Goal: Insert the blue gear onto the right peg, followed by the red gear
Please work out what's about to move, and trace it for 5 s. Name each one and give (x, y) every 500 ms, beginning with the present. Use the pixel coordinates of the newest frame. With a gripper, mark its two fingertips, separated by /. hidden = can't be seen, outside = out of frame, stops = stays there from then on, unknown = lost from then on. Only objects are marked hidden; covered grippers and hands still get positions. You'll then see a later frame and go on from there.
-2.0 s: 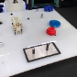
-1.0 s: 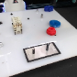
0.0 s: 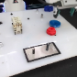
blue gear: (55, 24) (55, 24) (55, 24) (55, 24) (55, 24) (55, 24) (59, 20) (59, 21) (59, 22) (58, 26) (56, 34)
gripper: (49, 20)/(66, 17) (44, 27)/(60, 25) (44, 26)/(60, 24) (41, 29)/(57, 26) (41, 29)/(57, 27) (44, 29)/(55, 27) (46, 25)/(57, 23) (44, 22)/(57, 19) (42, 24)/(56, 21) (39, 31)/(56, 28) (36, 42)/(53, 39)

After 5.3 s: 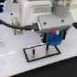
blue gear: (54, 40) (50, 43) (50, 43) (50, 43) (50, 43) (49, 42) (49, 42) (49, 45) (48, 48) (47, 49) (47, 49)
gripper: (33, 48)/(50, 45) (29, 53)/(46, 50) (29, 52)/(46, 49) (29, 52)/(46, 49) (29, 53)/(46, 49) (29, 52)/(46, 49) (28, 51)/(45, 47) (28, 55)/(45, 51) (28, 58)/(44, 54) (28, 59)/(45, 56) (27, 53)/(51, 48)

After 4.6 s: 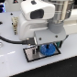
red gear: hidden (51, 31) (51, 31) (51, 31) (51, 31) (51, 31) (52, 31) (53, 31) (57, 26) (58, 25) (57, 29)
gripper: (29, 59)/(45, 55) (27, 51)/(51, 46) (29, 39)/(52, 35) (33, 34)/(53, 30) (35, 38)/(54, 34) (36, 40)/(54, 36) (36, 40)/(54, 36) (42, 39)/(50, 37) (44, 33)/(53, 31) (44, 32)/(55, 30) (38, 36)/(50, 33)

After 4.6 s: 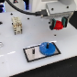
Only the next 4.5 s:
red gear: (58, 25) (56, 30) (55, 34) (53, 41) (53, 43) (52, 43) (51, 42) (51, 42) (51, 43) (49, 46)
gripper: (43, 33)/(54, 31) (38, 37)/(49, 34) (36, 44)/(48, 42) (35, 52)/(48, 50) (35, 54)/(47, 52) (34, 52)/(47, 49) (33, 53)/(45, 50) (32, 53)/(45, 51) (32, 52)/(44, 50) (31, 57)/(42, 54)

